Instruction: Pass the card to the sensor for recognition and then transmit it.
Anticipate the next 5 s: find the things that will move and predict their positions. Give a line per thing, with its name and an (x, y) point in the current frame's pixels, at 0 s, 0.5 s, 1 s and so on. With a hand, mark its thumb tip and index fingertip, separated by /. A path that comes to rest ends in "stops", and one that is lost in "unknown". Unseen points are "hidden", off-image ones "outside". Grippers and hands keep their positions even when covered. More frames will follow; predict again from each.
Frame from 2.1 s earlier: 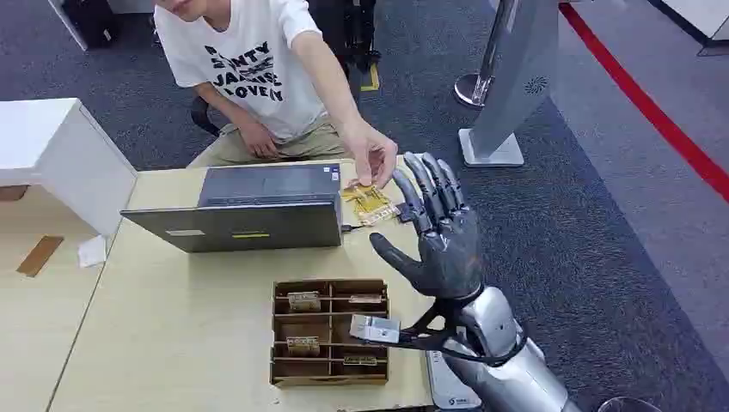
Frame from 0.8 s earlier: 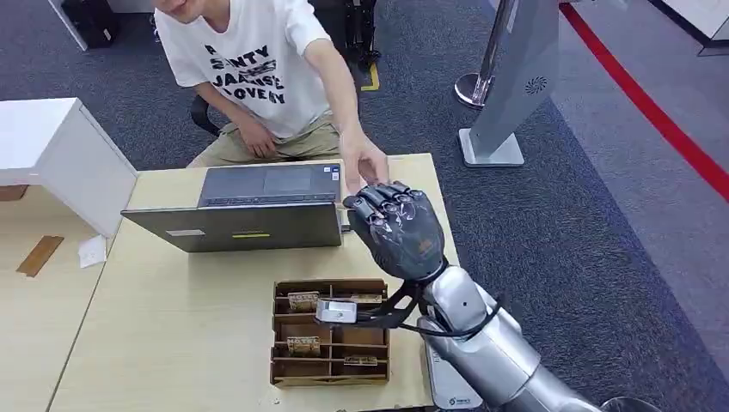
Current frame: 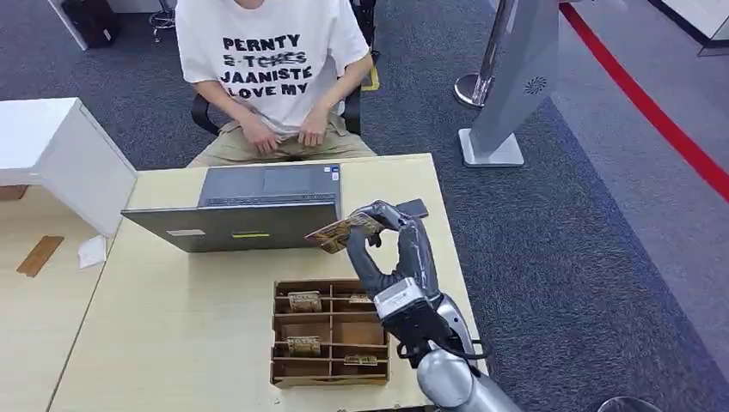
yellow printed card: (343, 232) (379, 244) (425, 281) (445, 315) (455, 342) (459, 359) (454, 362) stops
robot hand: (358, 231)/(355, 215) (395, 241)/(403, 224) (440, 279)/(446, 261) (458, 308)/(461, 295) (471, 339)/(464, 319) (475, 358)/(463, 335) (467, 360)/(455, 337) (459, 362)/(448, 340) (457, 362)/(446, 340) stops
human hand on the left: (279, 139)/(277, 149) (284, 109)/(281, 120) (286, 122)/(280, 129) stops
human hand on the right: (301, 138)/(306, 146) (289, 117)/(295, 127) (285, 129)/(292, 140) stops

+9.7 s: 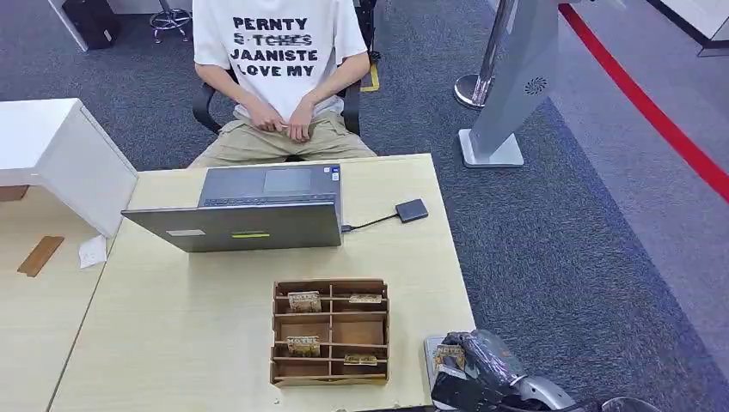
yellow printed card: (450, 365) (450, 365) (450, 365) (450, 365) (450, 365) (451, 347) (453, 324) (454, 301) (447, 253) (437, 200) (427, 146)
robot hand: (453, 363)/(445, 339) (453, 363)/(445, 339) (453, 363)/(445, 339) (453, 363)/(445, 339) (453, 363)/(445, 339) (458, 345)/(452, 323) (463, 322)/(460, 304) (468, 299)/(468, 284) (457, 253)/(459, 237) (443, 201)/(447, 184) (428, 149)/(434, 131)
human hand on the left: (287, 124)/(281, 131) (287, 124)/(281, 131) (287, 123)/(281, 130) (285, 123)/(280, 130) (285, 123)/(280, 130) (285, 123)/(280, 130) (285, 124)/(280, 130) (285, 124)/(280, 131) (318, 128)/(312, 137) (359, 132)/(351, 145) (400, 137)/(391, 153)
human hand on the right: (285, 130)/(292, 141) (285, 130)/(292, 141) (288, 127)/(295, 139) (310, 139)/(317, 150) (308, 139)/(314, 151) (307, 139)/(313, 151) (306, 139)/(312, 151) (305, 139)/(311, 151) (305, 142)/(311, 154) (305, 147)/(311, 157) (304, 152)/(311, 160)

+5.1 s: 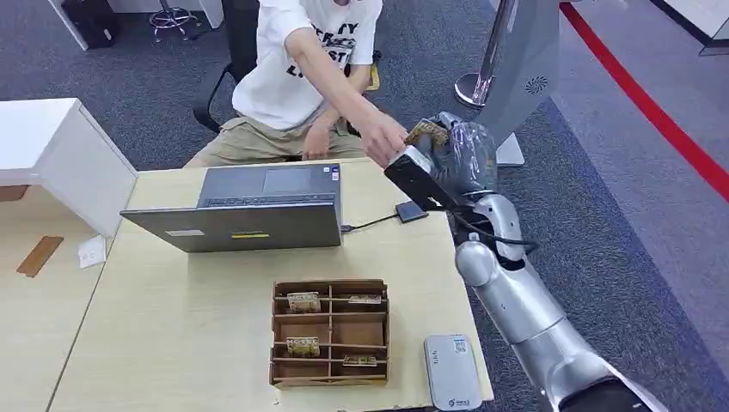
yellow printed card: (425, 135) (344, 126) (263, 117) (267, 132) (270, 124) (274, 123) (275, 125) (276, 114) stops
robot hand: (425, 139)/(432, 121) (400, 162)/(413, 110) (376, 186)/(395, 99) (361, 220)/(403, 133) (366, 280)/(412, 193) (361, 336)/(384, 252) (366, 379)/(360, 287) (400, 377)/(351, 299) (403, 380)/(350, 299) (398, 382)/(351, 299) (380, 376)/(379, 282)
human hand on the left: (408, 138)/(399, 155) (335, 125)/(327, 138) (262, 113)/(255, 121) (262, 126)/(257, 135) (272, 118)/(267, 133) (274, 119)/(270, 130) (272, 120)/(265, 129) (275, 117)/(273, 137) stops
human hand on the right: (304, 153)/(311, 160) (295, 151)/(301, 160) (286, 150)/(292, 159) (272, 128)/(278, 141) (277, 120)/(281, 133) (278, 120)/(282, 130) (278, 118)/(282, 127) (275, 106)/(276, 120) (275, 104)/(276, 127) stops

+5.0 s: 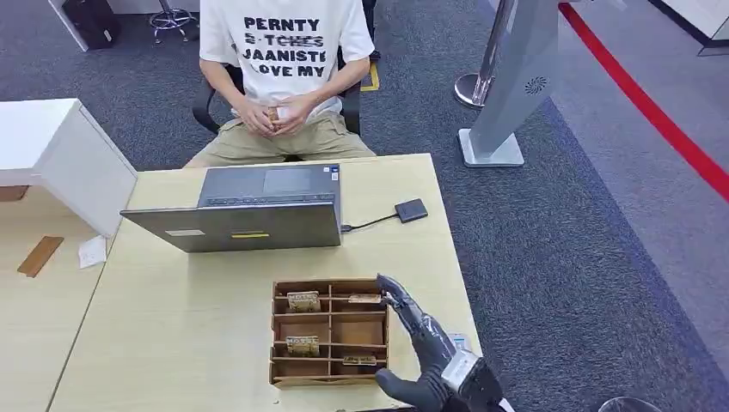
robot hand: (380, 376)/(379, 282) (374, 335)/(403, 262) (354, 319)/(355, 308) (343, 326)/(341, 313) (336, 332)/(330, 308) (335, 327)/(326, 299) (337, 319)/(331, 295) (345, 313)/(337, 285) (354, 310)/(347, 278) (360, 304)/(356, 278) (364, 297)/(363, 280)

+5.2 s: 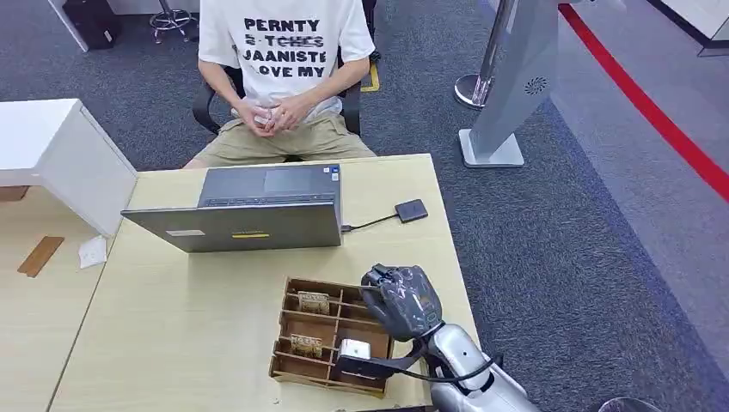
yellow printed card: (375, 291) (373, 284) (372, 276) (360, 247) (340, 204) (321, 169) (308, 164) (290, 154) (266, 120) (259, 118) hidden
robot hand: (366, 294)/(366, 280) (368, 287)/(369, 272) (370, 279)/(372, 264) (357, 250)/(359, 234) (332, 207)/(335, 189) (310, 171)/(313, 153) (298, 168)/(298, 144) (286, 186)/(283, 132) (279, 230)/(286, 129) (297, 283)/(311, 184) (336, 324)/(329, 231)
human hand on the left: (271, 114)/(269, 134) (271, 112)/(267, 132) (270, 110)/(266, 131) (273, 108)/(269, 127) (278, 105)/(275, 123) (290, 108)/(287, 129) (306, 135)/(299, 176) (292, 137)/(290, 153) (270, 115)/(260, 123) (271, 117)/(265, 128) (276, 120)/(273, 133)
human hand on the right: (272, 109)/(269, 130) (272, 108)/(268, 129) (272, 107)/(268, 128) (275, 109)/(274, 130) (280, 113)/(285, 135) (286, 115)/(291, 139) (290, 118)/(293, 139) (289, 118)/(291, 137) (279, 113)/(280, 132) (272, 112)/(274, 132) (273, 115)/(275, 134)

